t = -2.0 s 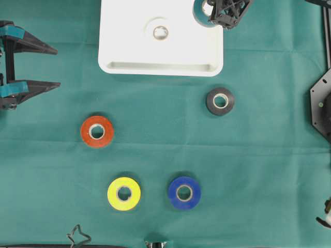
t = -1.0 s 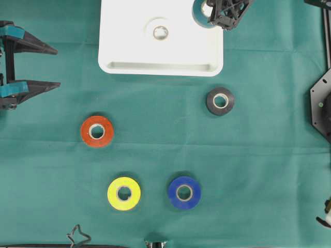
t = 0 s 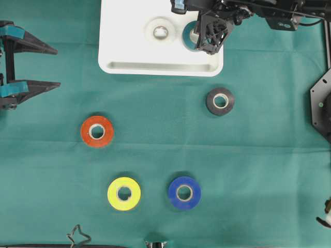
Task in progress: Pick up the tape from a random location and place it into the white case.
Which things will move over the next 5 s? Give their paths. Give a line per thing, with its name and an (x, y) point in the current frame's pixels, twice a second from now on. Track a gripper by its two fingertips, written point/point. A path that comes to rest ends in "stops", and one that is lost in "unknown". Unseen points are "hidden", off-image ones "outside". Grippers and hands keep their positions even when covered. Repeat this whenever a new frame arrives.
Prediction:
robot's right gripper: (193, 31)/(197, 21) (193, 31)/(197, 21) (194, 37)/(203, 14) (192, 39)/(203, 10) (197, 27)/outside (202, 18)/outside (192, 45)/(202, 11) (184, 79)/(190, 44) (194, 72)/(201, 35) (236, 76)/(241, 36) (254, 112)/(251, 74)

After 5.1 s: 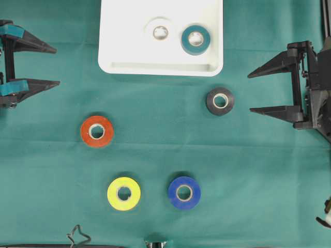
robot's left gripper: (56, 49)/(59, 88) (56, 49)/(59, 88) (58, 70)/(54, 110) (59, 80)/(53, 120) (83, 83)/(76, 123) (96, 88)/(90, 128) (91, 89)/(85, 128) (91, 88)/(85, 128) (90, 88)/(85, 128) (90, 88)/(85, 128) (95, 91)/(90, 130)

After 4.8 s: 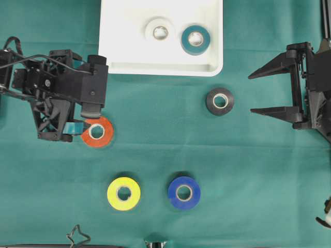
orange-red tape roll: (97, 131) (97, 131) (97, 131) (97, 131) (97, 131) (97, 131) (93, 131) (86, 127) (82, 125) (79, 123) (77, 122)
robot's left gripper: (92, 89)/(86, 128) (99, 99)/(94, 134) (101, 104)/(96, 137) (101, 105)/(96, 137) (98, 117)/(97, 124) (98, 117)/(97, 124) (94, 115)/(93, 122) (89, 109)/(88, 118) (80, 103)/(78, 112) stops

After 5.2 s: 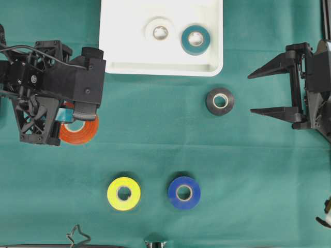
orange-red tape roll: (77, 122) (80, 115) (79, 61) (76, 33) (99, 28) (123, 23) (124, 23) (124, 23) (126, 29) (128, 36) (128, 38)
robot's left gripper: (79, 103)/(78, 112) (81, 97)/(80, 106) (77, 46)/(79, 54) (71, 17)/(74, 25) (107, 10)/(109, 19) (121, 5)/(123, 14) (121, 5)/(123, 14) (121, 5)/(123, 14) (123, 12)/(124, 21) (126, 25)/(128, 32) (127, 23)/(129, 30)

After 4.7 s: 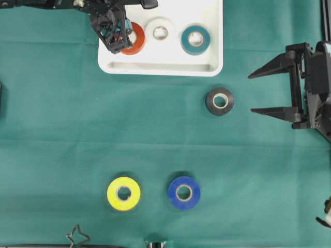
orange-red tape roll: (129, 38) (128, 38) (128, 45) stops
robot's left gripper: (126, 24)/(128, 31) (126, 23)/(128, 31) (119, 13)/(129, 44) (120, 3)/(129, 36) (122, 4)/(129, 38) (134, 54)/(132, 90) (127, 50)/(126, 88) (97, 45)/(94, 88) (85, 61)/(81, 103) (81, 67)/(78, 107) (81, 67)/(78, 107)

